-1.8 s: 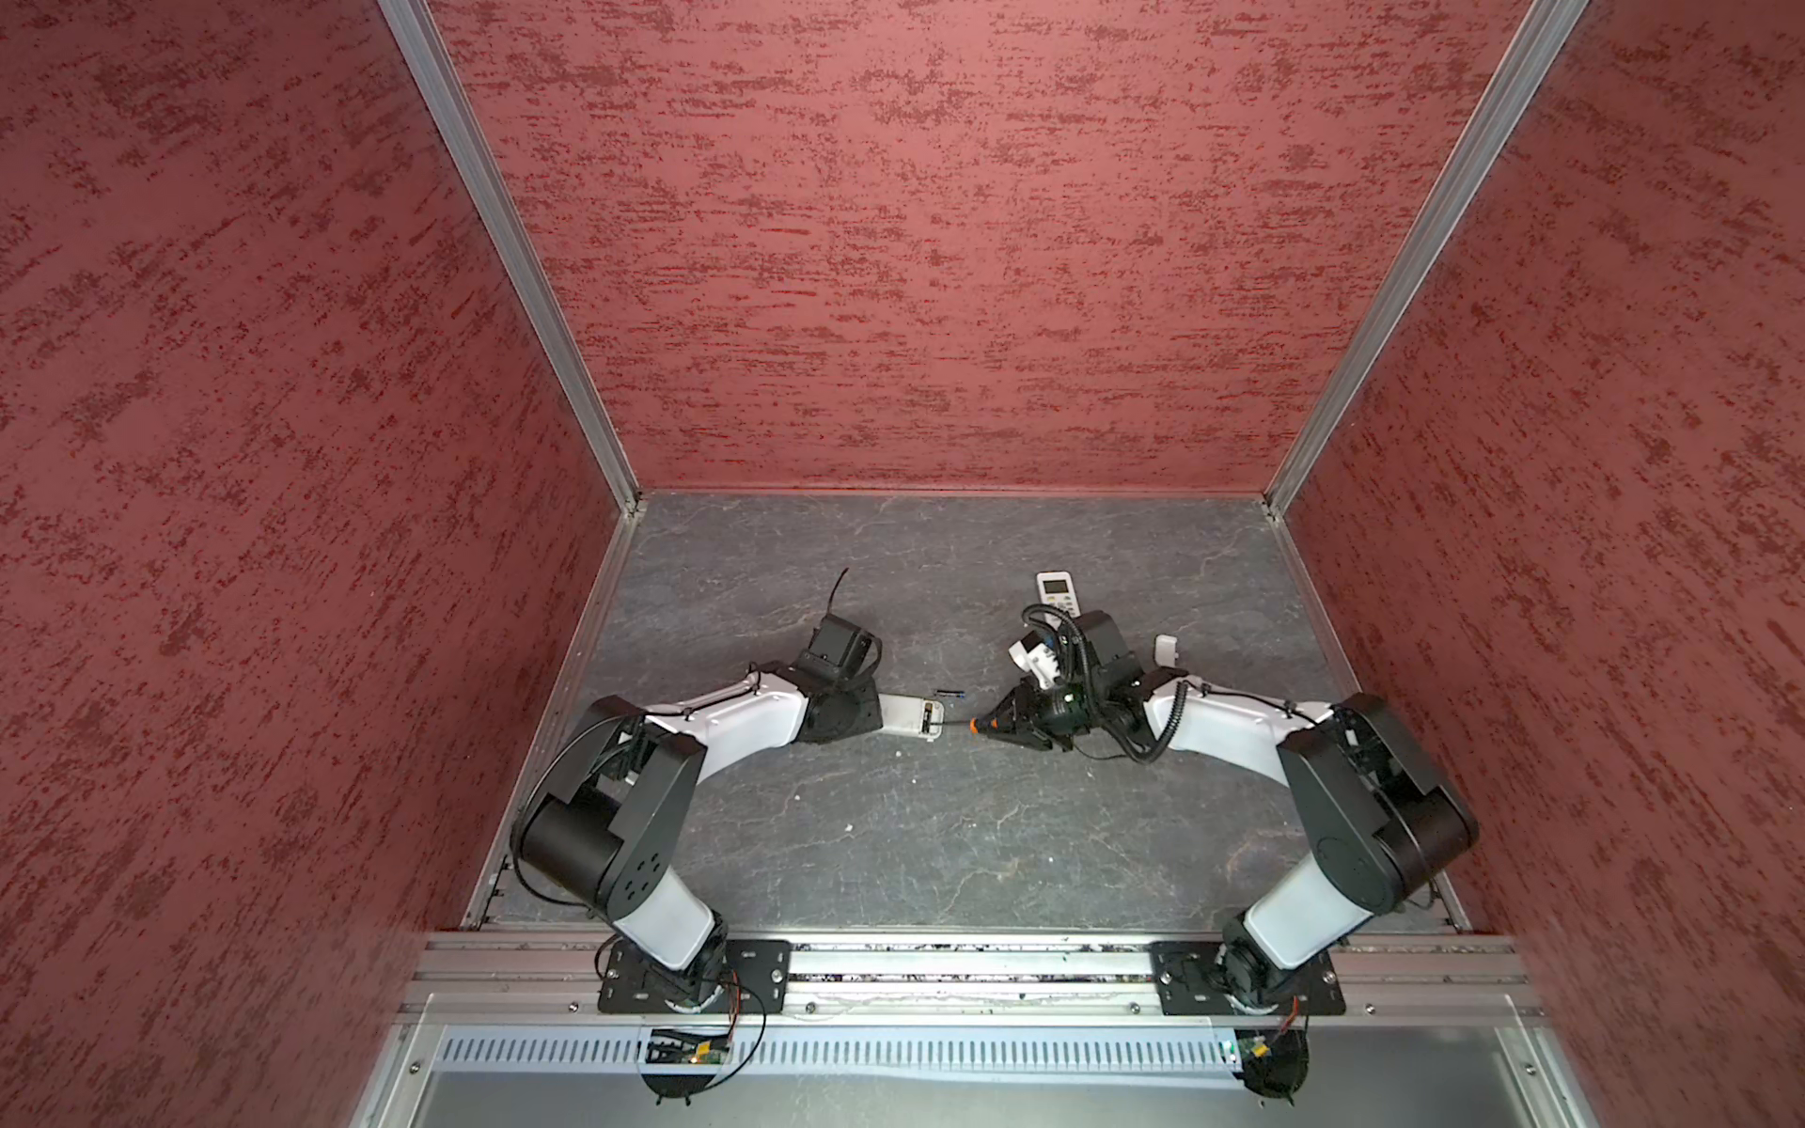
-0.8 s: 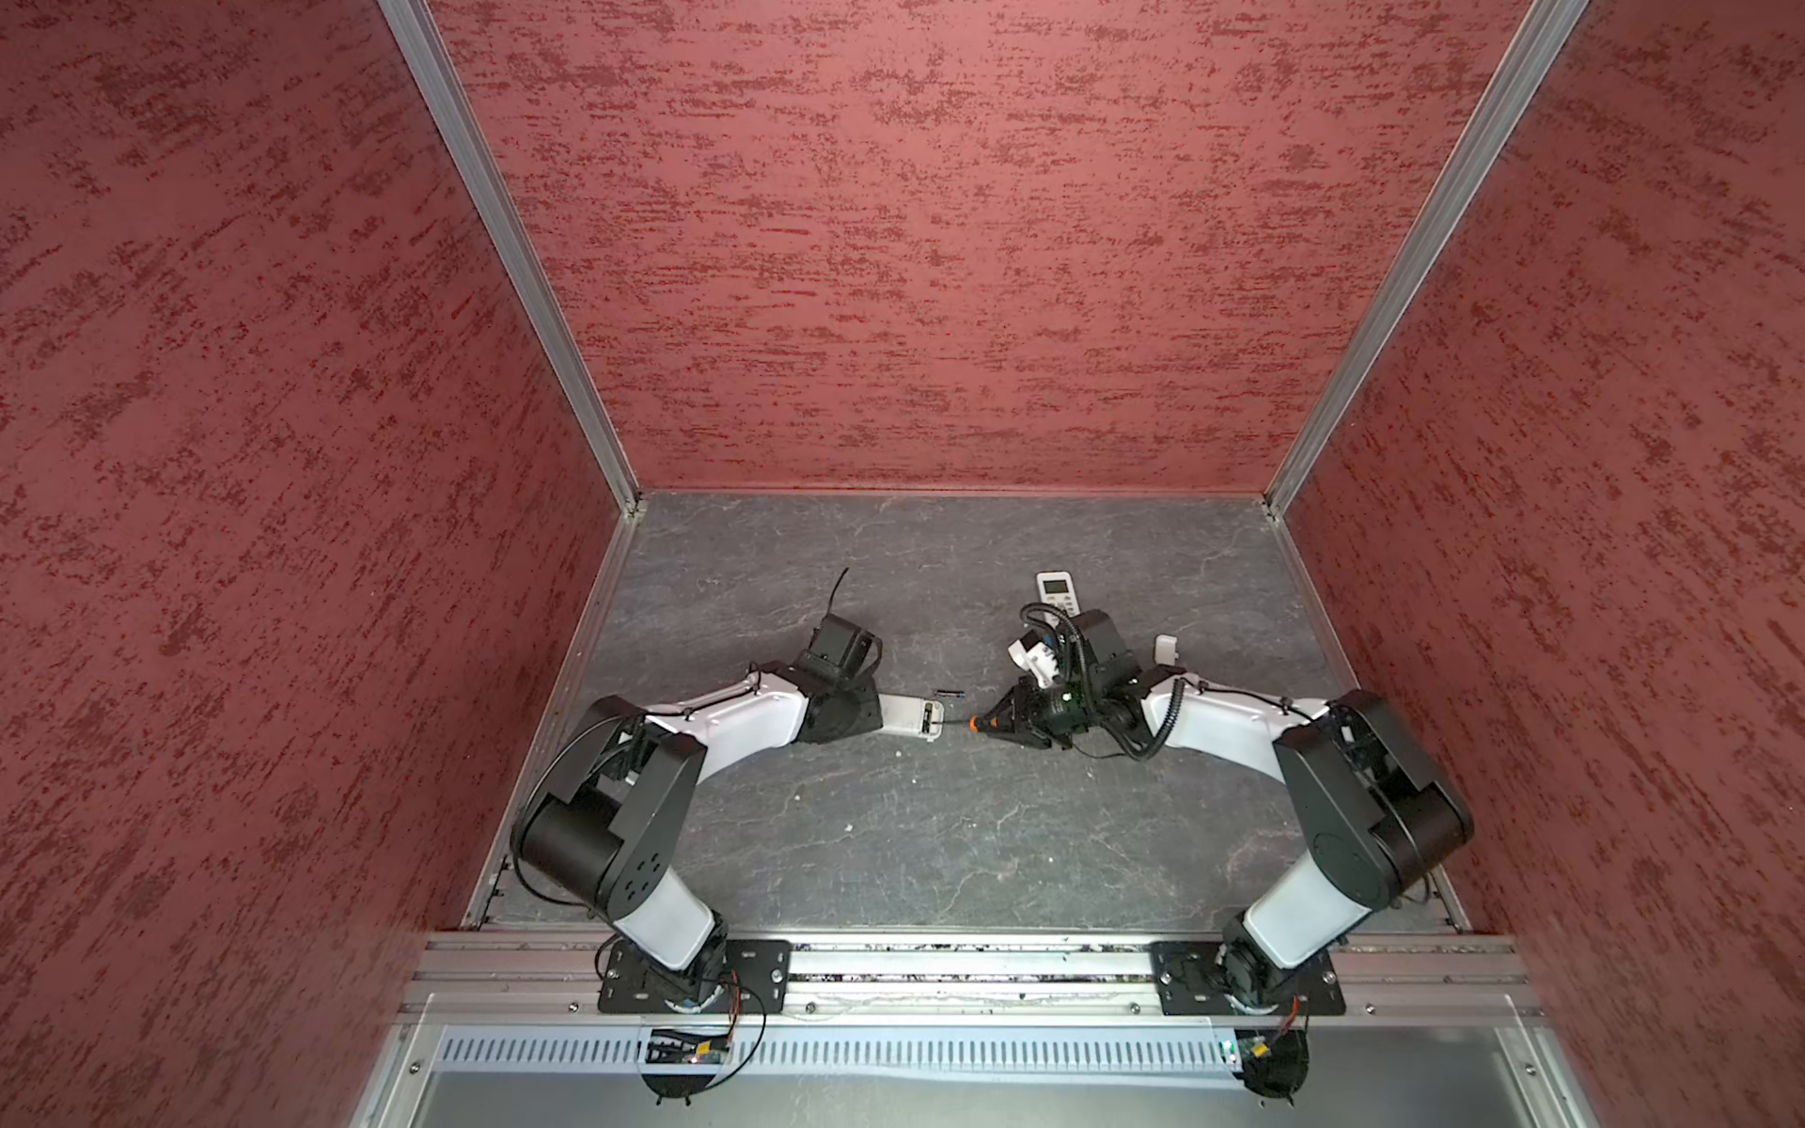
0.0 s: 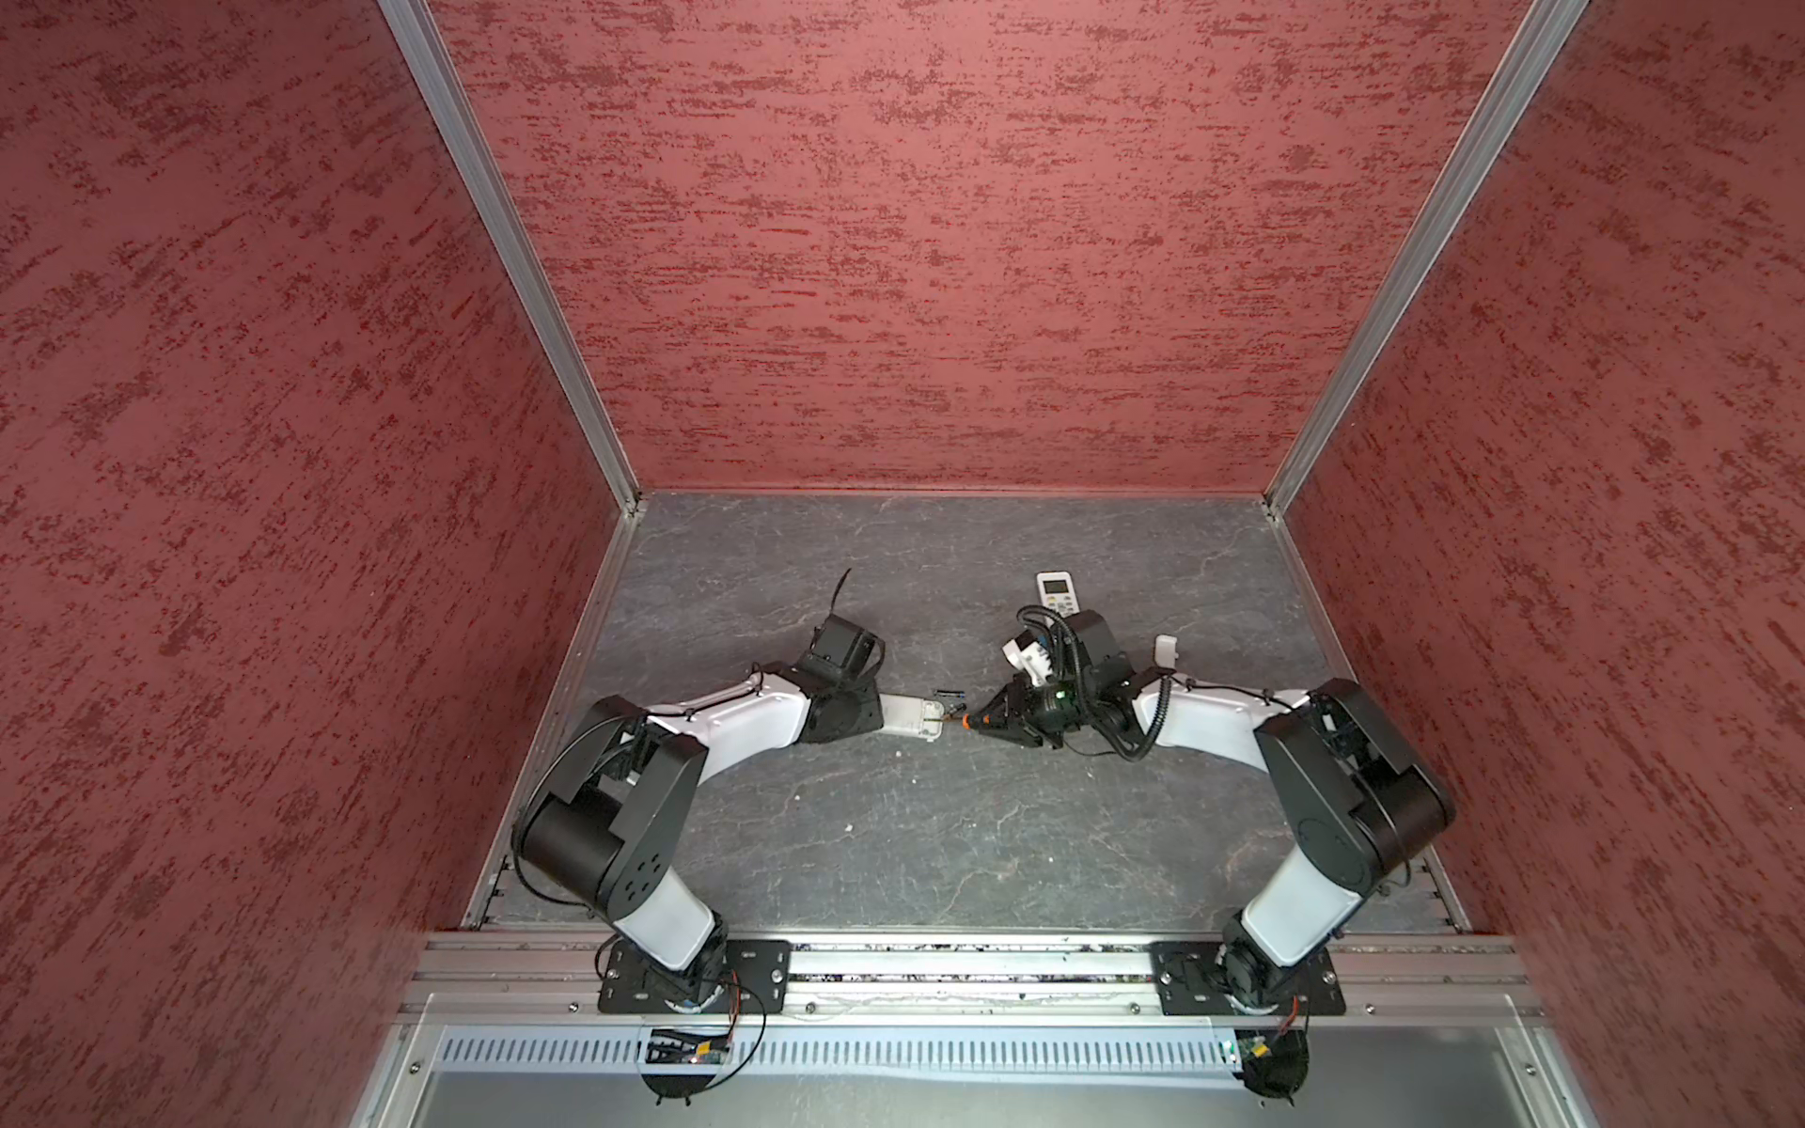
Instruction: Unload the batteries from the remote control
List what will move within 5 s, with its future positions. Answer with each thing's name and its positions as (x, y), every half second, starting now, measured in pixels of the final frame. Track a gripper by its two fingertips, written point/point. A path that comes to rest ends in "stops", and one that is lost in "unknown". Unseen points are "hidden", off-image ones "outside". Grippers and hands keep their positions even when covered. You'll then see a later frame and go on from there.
orange and black screwdriver: (976, 719) (987, 712) (1042, 714) (1103, 766) (1103, 779) (1103, 790) hidden hidden hidden (1108, 716) (1106, 713)
small black battery: (956, 711) (978, 725) (1023, 747) (1043, 758) (1051, 763) stops
robot's left gripper: (848, 719)/(877, 713) (848, 719)/(878, 712) (843, 716)/(884, 708) (845, 705)/(887, 696) (847, 698)/(889, 690) (846, 698)/(889, 690) (832, 684)/(876, 673) (828, 678)/(872, 666) (827, 683)/(870, 669) (823, 681)/(866, 667) (830, 671)/(875, 656)
robot's right gripper: (969, 725)/(976, 729) (970, 721)/(978, 726) (1044, 698)/(1052, 702) (1104, 801)/(1114, 806) (1098, 802)/(1109, 807) (1099, 795)/(1110, 800) (1123, 705)/(1135, 709) (1124, 685)/(1135, 689) (1110, 686)/(1123, 691) (1105, 702)/(1127, 711) (1069, 610)/(1114, 619)

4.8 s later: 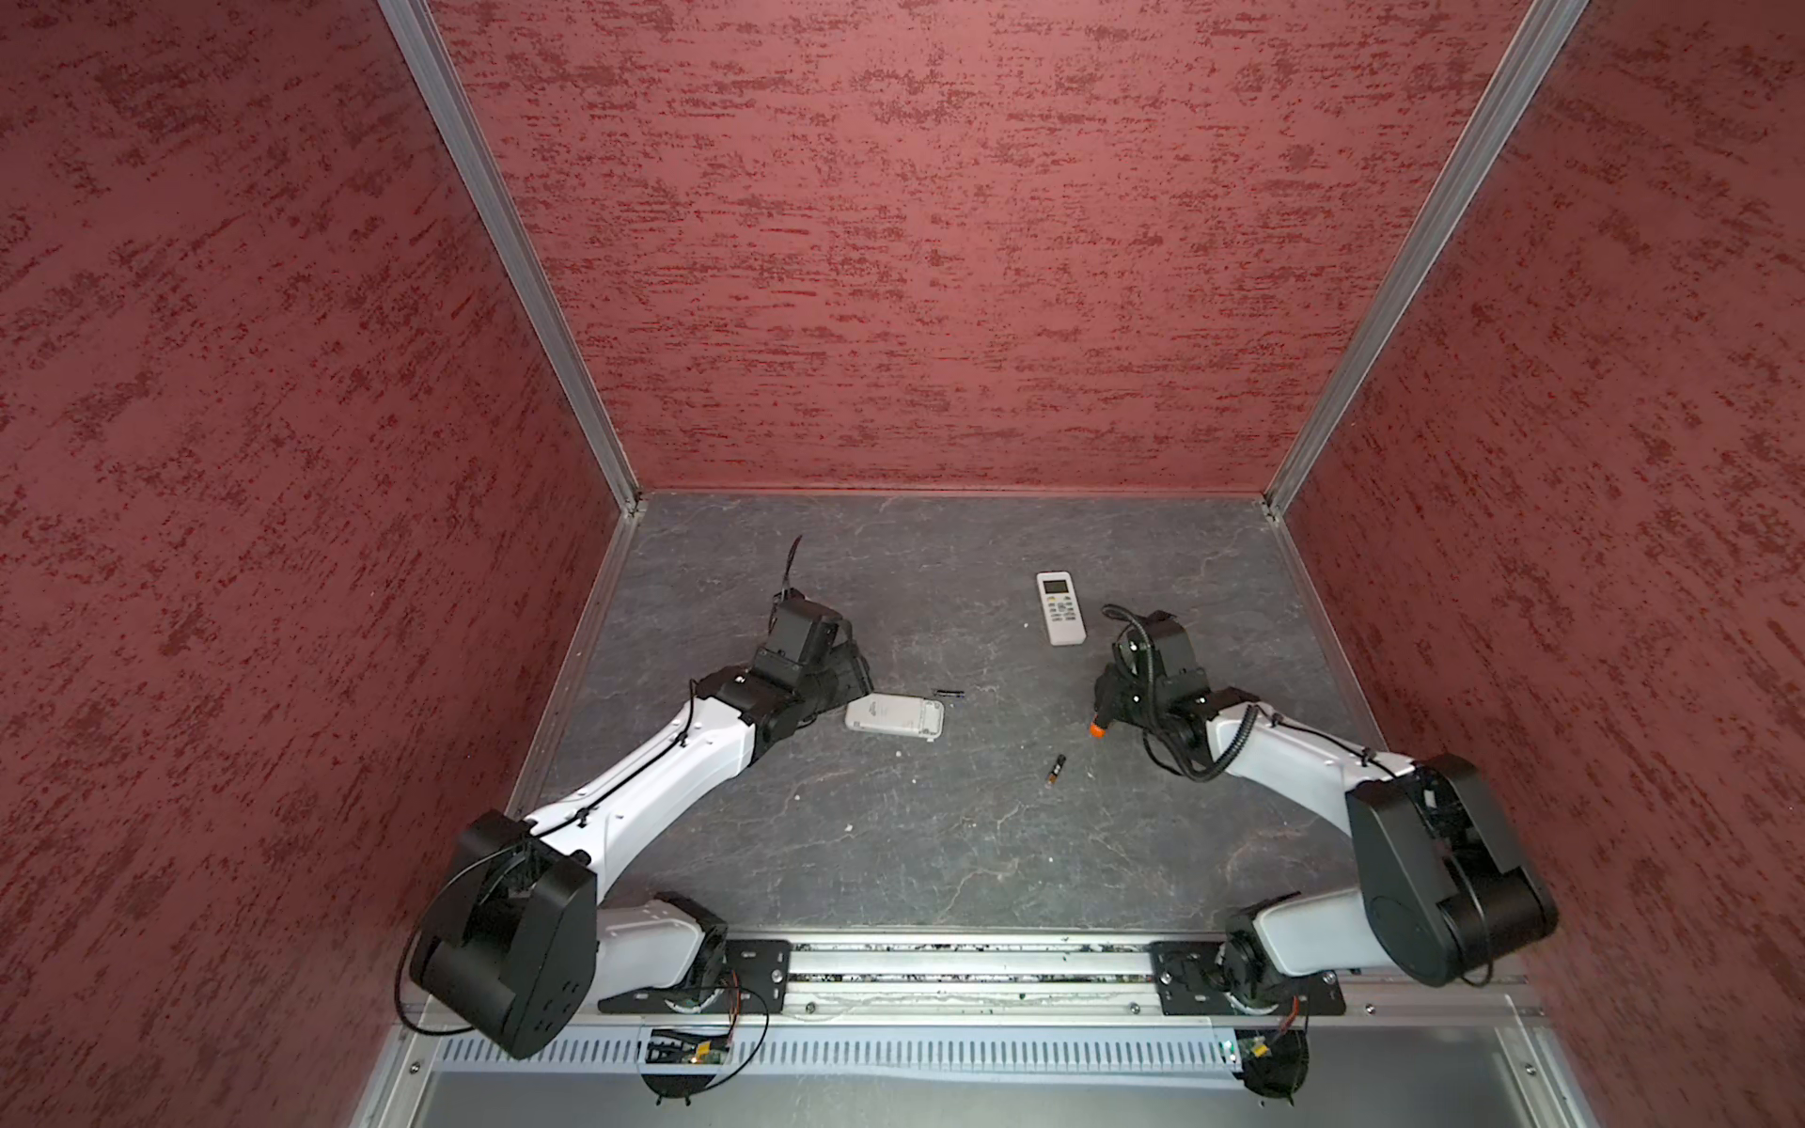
white remote control with display: (1060, 606) (1060, 606) (1060, 606) (1061, 606) (1063, 606) (1037, 606) (998, 617) (980, 631) (971, 629) (949, 613) (945, 591)
robot's left gripper: (821, 680)/(864, 665) (841, 665)/(886, 651) (846, 660)/(889, 645) (846, 662)/(889, 648) (849, 666)/(891, 652) (877, 651)/(915, 637) (925, 619)/(956, 603) (964, 604)/(978, 597) (961, 593)/(966, 590) (930, 570)/(934, 566) (924, 547)/(927, 544)
robot's right gripper: (1098, 685)/(1129, 695) (1039, 596)/(1097, 602) (1049, 624)/(1101, 626) (1053, 622)/(1094, 623) (1053, 624)/(1085, 623) (1032, 630)/(1064, 627) (995, 647)/(1026, 638) (972, 663)/(1003, 651) (963, 658)/(1003, 646) (967, 609)/(999, 618) (949, 596)/(962, 607)

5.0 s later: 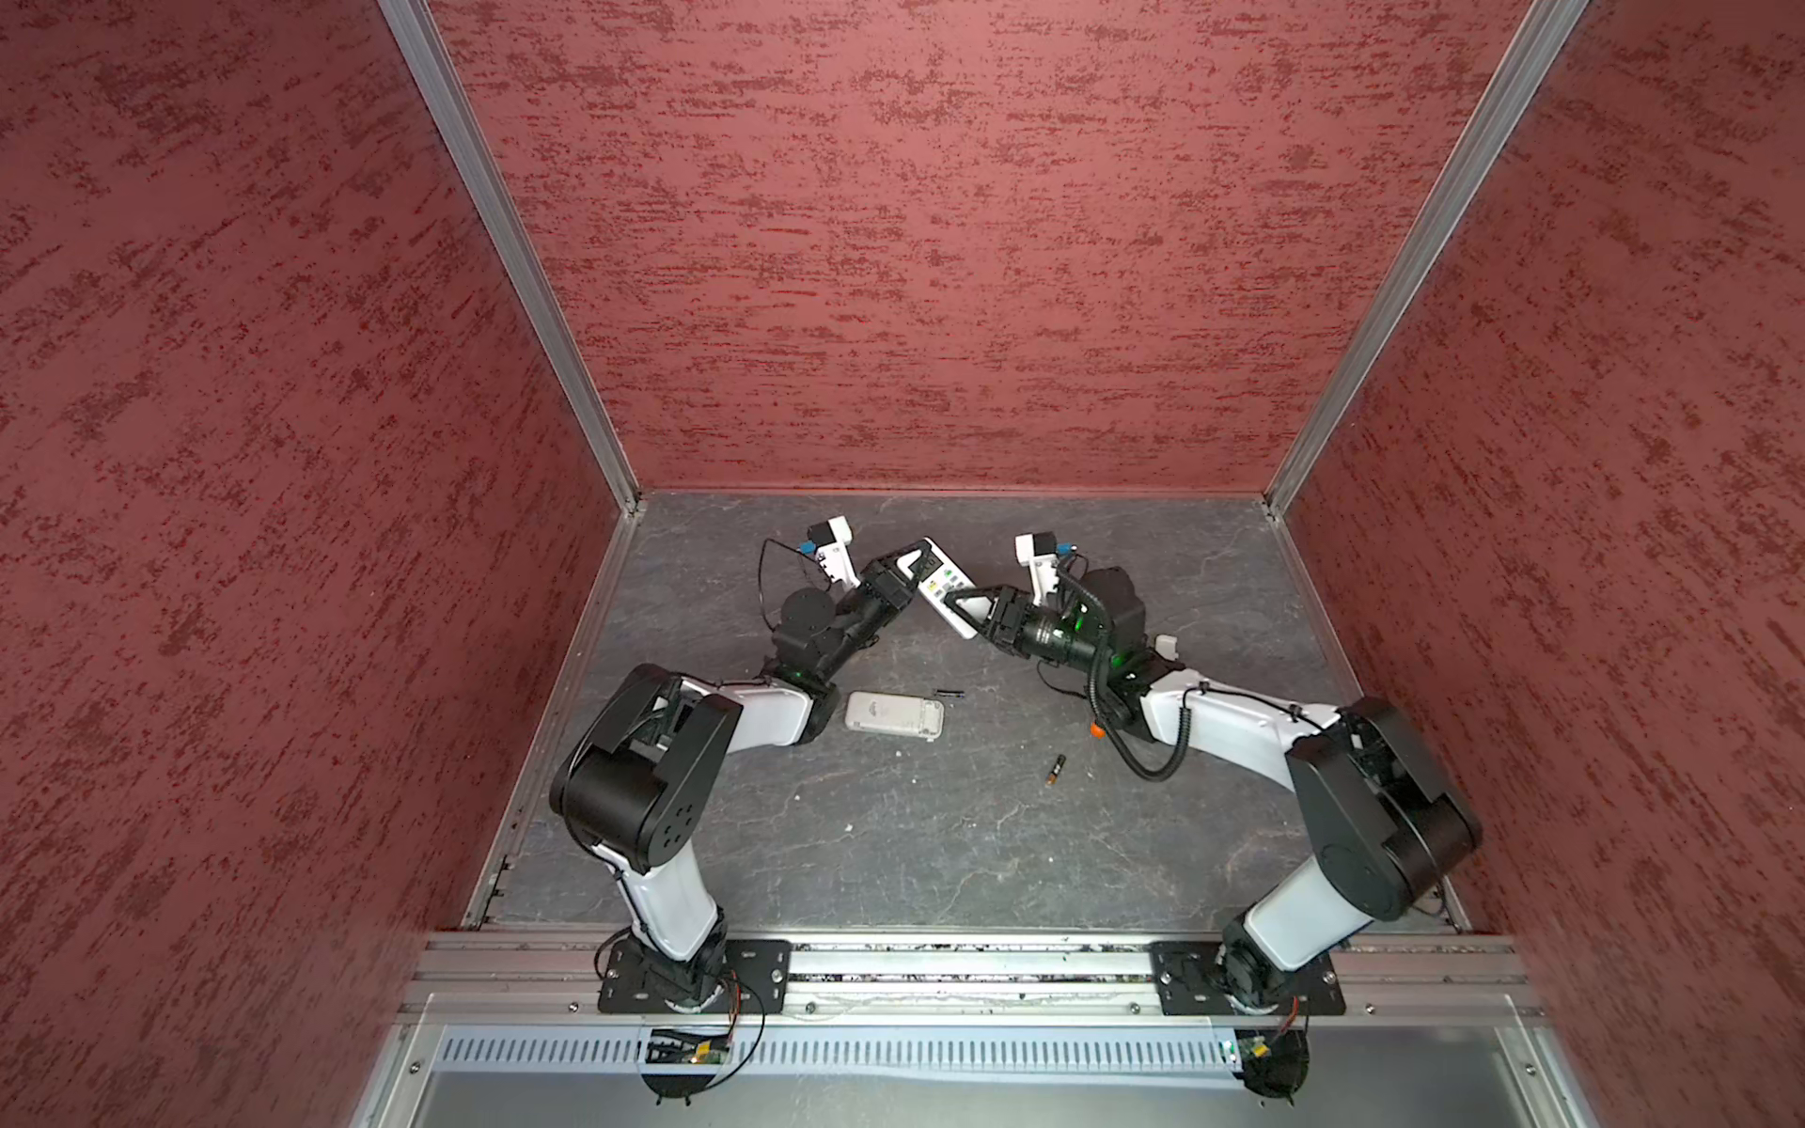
white remote control with display: (945, 589) (948, 584) (939, 604) (930, 625) (918, 644) (902, 659) (899, 663) (895, 649) (887, 631) (897, 601) (900, 598)
robot's left gripper: (924, 546)/(927, 543) (926, 544)/(928, 541) (913, 560)/(921, 547) (852, 560)/(872, 531) (854, 641)/(881, 602) (881, 660)/(896, 641) (883, 656)/(890, 647) (877, 630)/(883, 621) (878, 611)/(881, 604) (879, 573)/(880, 568) (880, 570)/(881, 566)
robot's right gripper: (949, 595)/(960, 605) (949, 590)/(952, 594) (949, 595)/(952, 597) (953, 607)/(961, 603) (917, 665)/(924, 655) (903, 670)/(910, 659) (902, 672)/(909, 661) (889, 678)/(919, 635) (944, 622)/(987, 608) (945, 607)/(975, 619) (926, 617)/(953, 629)

